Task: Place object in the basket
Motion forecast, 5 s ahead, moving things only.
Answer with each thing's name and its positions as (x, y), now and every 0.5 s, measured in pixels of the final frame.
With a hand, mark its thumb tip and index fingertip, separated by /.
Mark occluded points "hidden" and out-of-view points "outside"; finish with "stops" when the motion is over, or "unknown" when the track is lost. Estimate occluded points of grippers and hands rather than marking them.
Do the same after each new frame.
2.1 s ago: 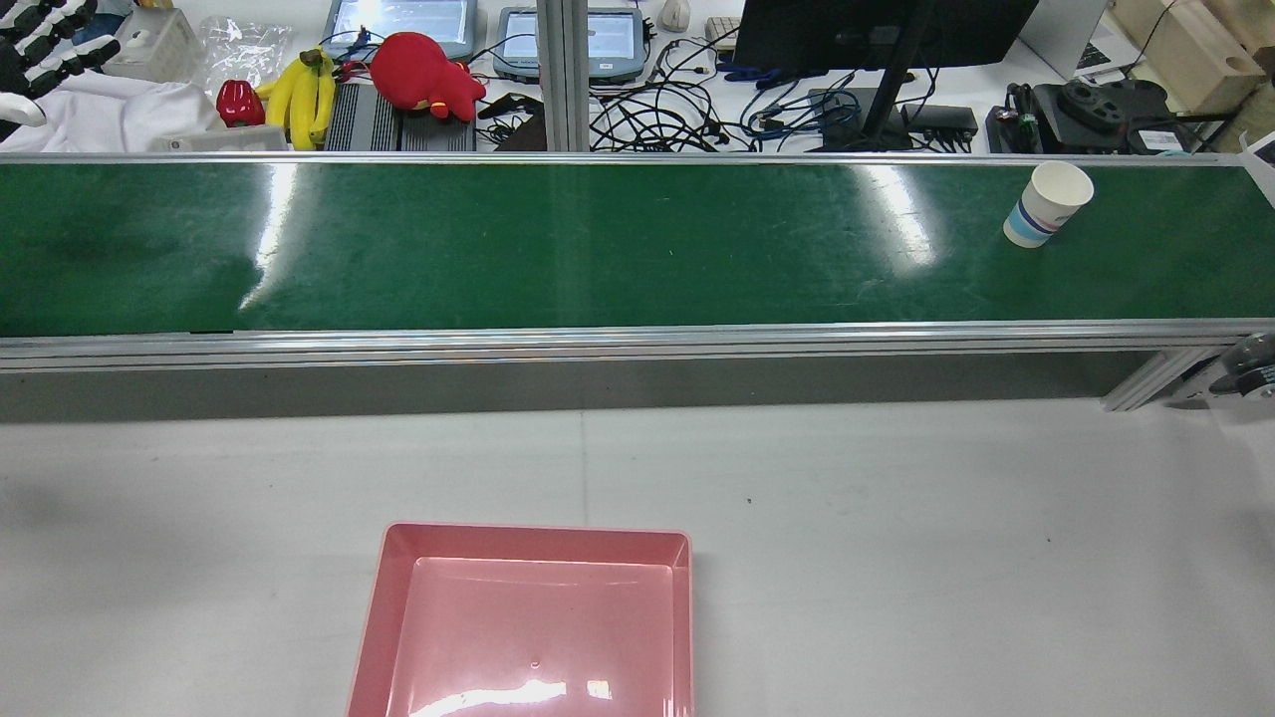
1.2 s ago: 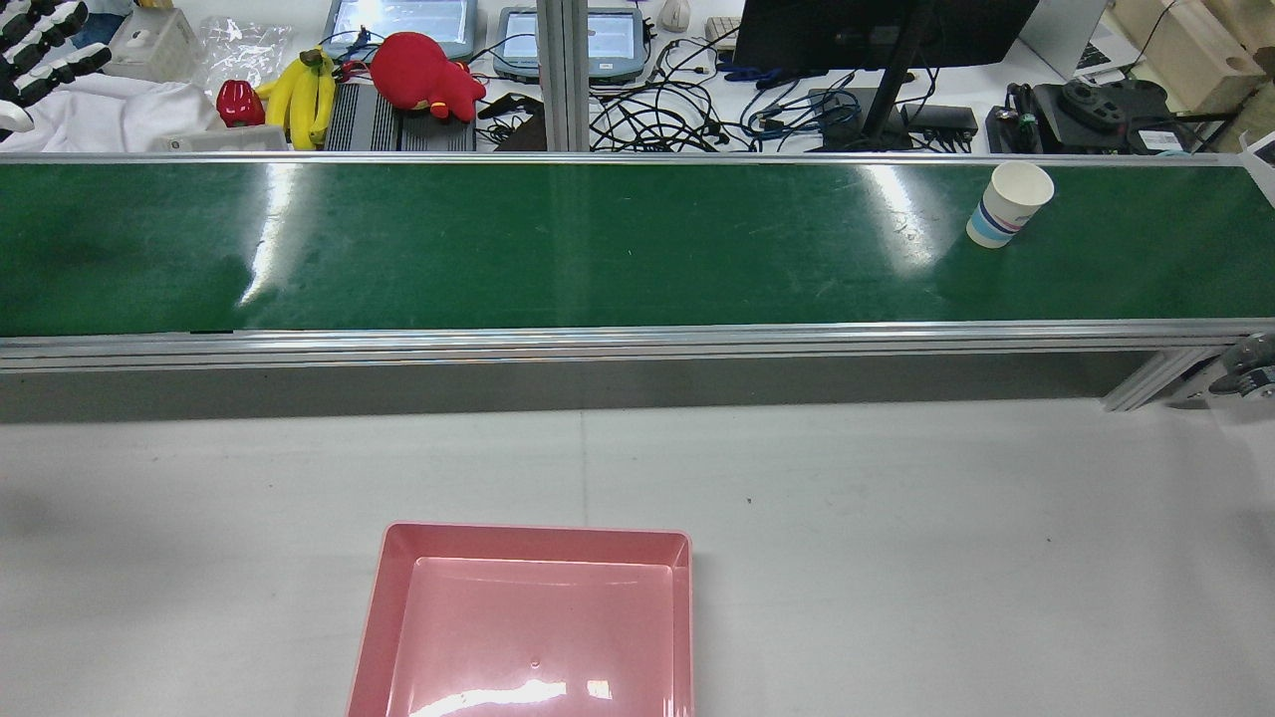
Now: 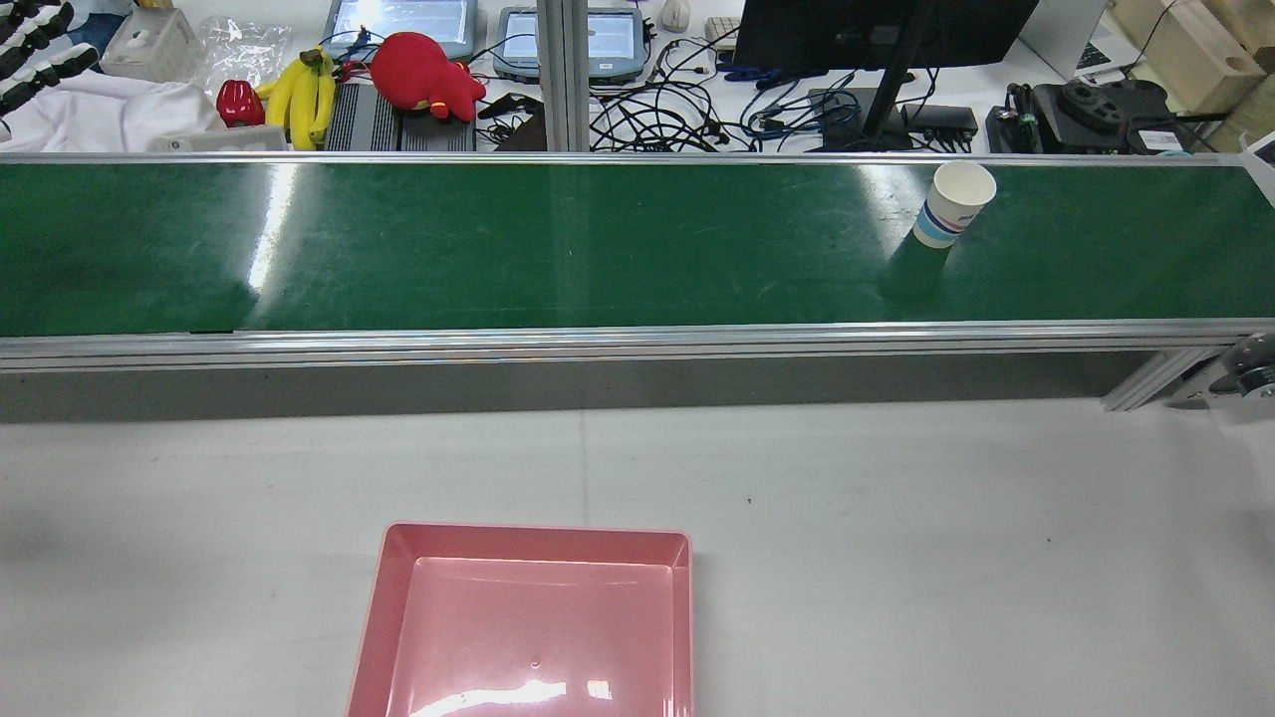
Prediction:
white paper cup with blue stripes: (954, 205) (930, 205) (908, 205) (886, 205) (862, 205) (838, 205) (814, 204) (790, 203) (764, 203) (740, 203) (716, 203)
black and white robot hand: (6, 135)/(66, 0) (2, 136)/(60, 0) (25, 174)/(79, 24) (118, 195)/(158, 68) (156, 193)/(194, 66) (180, 201)/(211, 82) (191, 208)/(221, 87) (203, 214)/(231, 93) stops

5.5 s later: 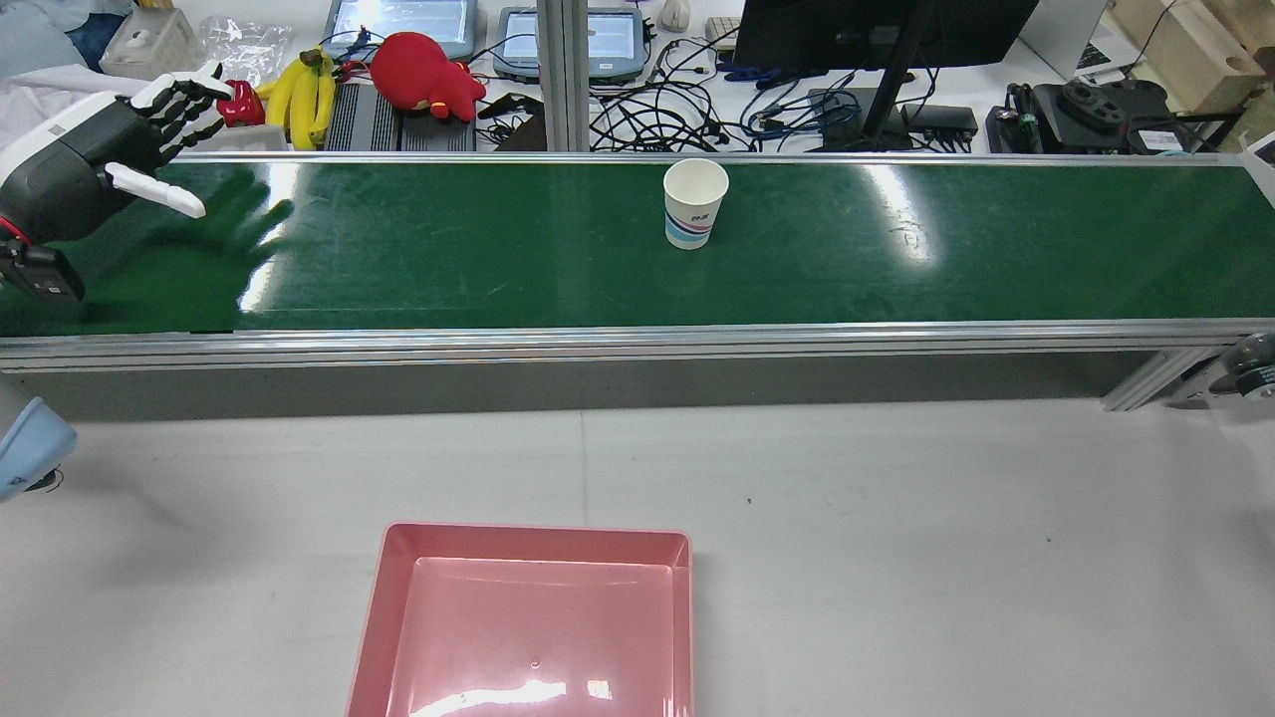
white paper cup with blue stripes: (693, 203) (669, 203) (645, 203) (619, 203) (593, 203) (567, 203) (542, 203) (516, 203) (491, 203) (464, 203) (438, 203)

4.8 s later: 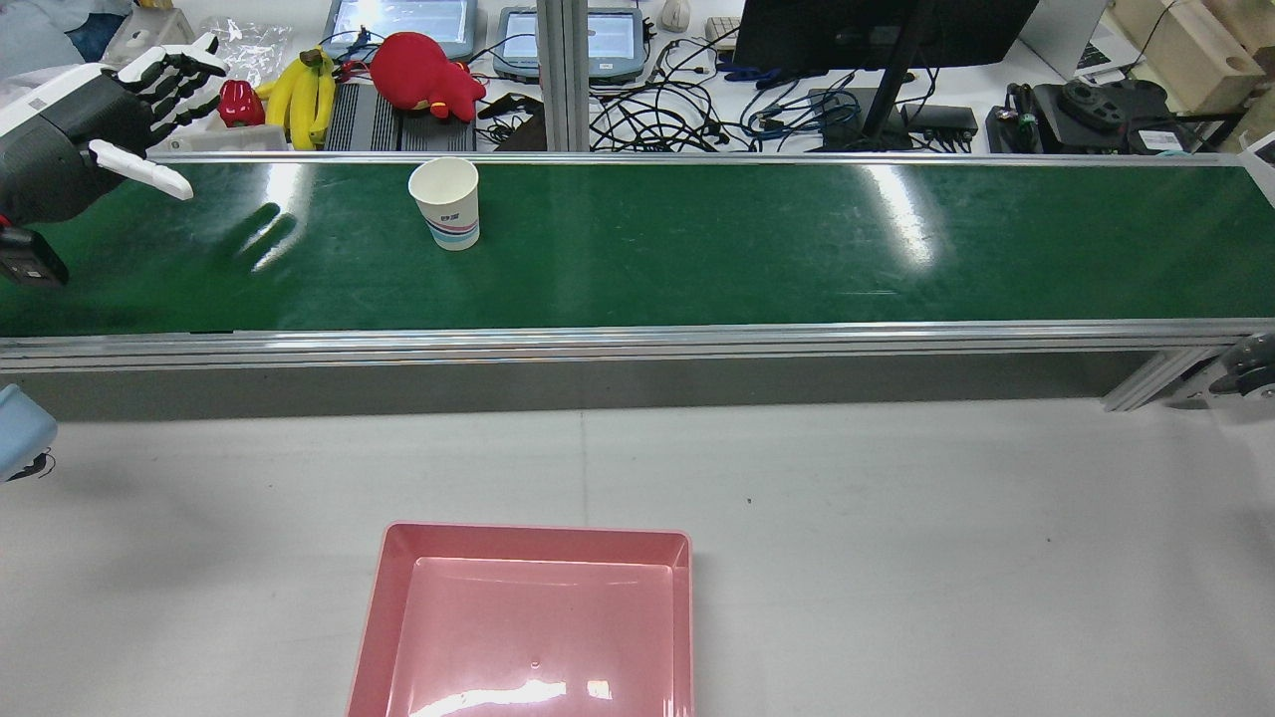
white paper cup with blue stripes: (446, 203) (420, 203) (394, 203) (367, 203) (342, 203) (318, 203) (290, 203) (263, 203) (236, 201) (216, 197) (208, 179)
black and white robot hand: (189, 195)/(227, 70) (201, 205)/(239, 80) (217, 223)/(257, 98) (229, 233)/(266, 107) (239, 236)/(272, 114) (247, 235)/(275, 117) (253, 235)/(276, 114) (259, 236)/(279, 114) (264, 238)/(284, 125) (242, 219)/(260, 160) (233, 186)/(249, 146)

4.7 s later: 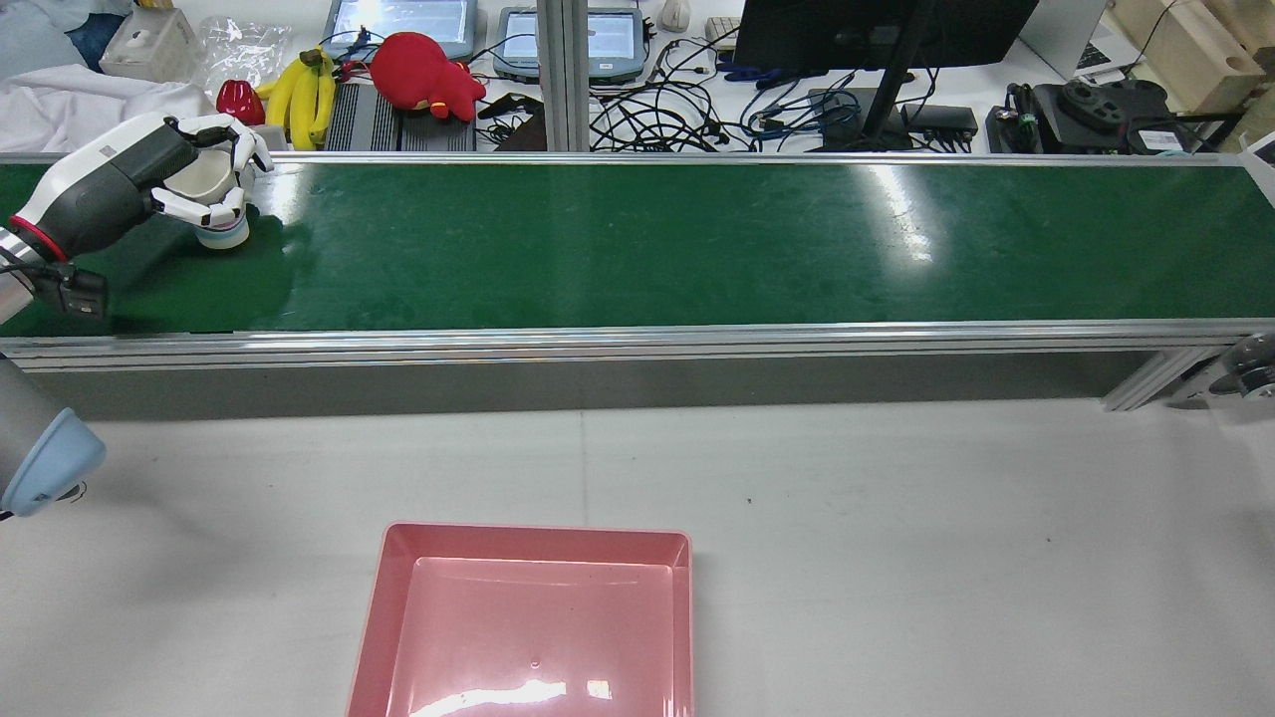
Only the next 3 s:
white paper cup with blue stripes: (207, 195) (209, 167) (225, 265) (288, 439) (369, 571) (432, 665) (437, 697)
black and white robot hand: (233, 211)/(249, 175) (233, 167)/(249, 123) (248, 274)/(276, 218) (308, 474)/(355, 404) (385, 621)/(443, 540) (403, 700)/(512, 547) (382, 715)/(529, 499)

